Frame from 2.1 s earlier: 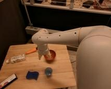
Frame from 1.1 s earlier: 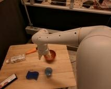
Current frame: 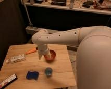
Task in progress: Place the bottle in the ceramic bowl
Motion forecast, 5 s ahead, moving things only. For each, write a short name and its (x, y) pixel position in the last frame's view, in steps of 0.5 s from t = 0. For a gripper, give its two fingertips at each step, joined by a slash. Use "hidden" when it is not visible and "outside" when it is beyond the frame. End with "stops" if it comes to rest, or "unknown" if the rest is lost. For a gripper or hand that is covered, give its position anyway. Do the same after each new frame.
robot's right gripper: (39, 58)/(50, 57) (39, 58)/(50, 57) (39, 58)/(50, 57) (39, 51)/(49, 48) (32, 49)/(40, 42) (25, 50)/(29, 41) (22, 52)/(25, 43) (22, 53)/(24, 44) (23, 55)/(24, 47) (21, 58)/(23, 50) (19, 60)/(20, 51)

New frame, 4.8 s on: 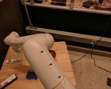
clear plastic bottle with white label: (16, 59) (16, 59) (16, 59) (16, 59) (16, 59) (16, 59) (16, 59) (16, 59) (16, 58) (19, 51) (26, 49)
robot's right gripper: (20, 59)/(22, 51) (17, 61)/(18, 53) (15, 63)/(16, 55) (13, 64)/(13, 56) (12, 64)/(12, 55) (12, 63)/(12, 54) (13, 63)/(14, 55) (14, 61)/(14, 57) (14, 59)/(14, 56) (18, 50)/(19, 46) (25, 46)/(26, 42)

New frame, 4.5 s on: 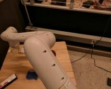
clear plastic bottle with white label: (19, 51) (26, 49) (33, 48) (39, 47) (41, 49) (43, 49) (44, 50) (45, 51) (47, 51) stops
robot's right gripper: (18, 50)/(19, 46) (25, 46)/(26, 42) (32, 45)/(33, 41) (36, 47)/(38, 43) (38, 47)/(40, 44) (41, 48)/(43, 45) (41, 48)/(44, 45) (42, 49)/(44, 46) (44, 49)/(46, 47) (44, 50)/(47, 47) (43, 53)/(48, 45)

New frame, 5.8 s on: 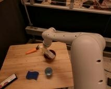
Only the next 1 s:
robot's right gripper: (42, 52)/(48, 44) (41, 49)/(48, 41) (43, 43)/(52, 37)

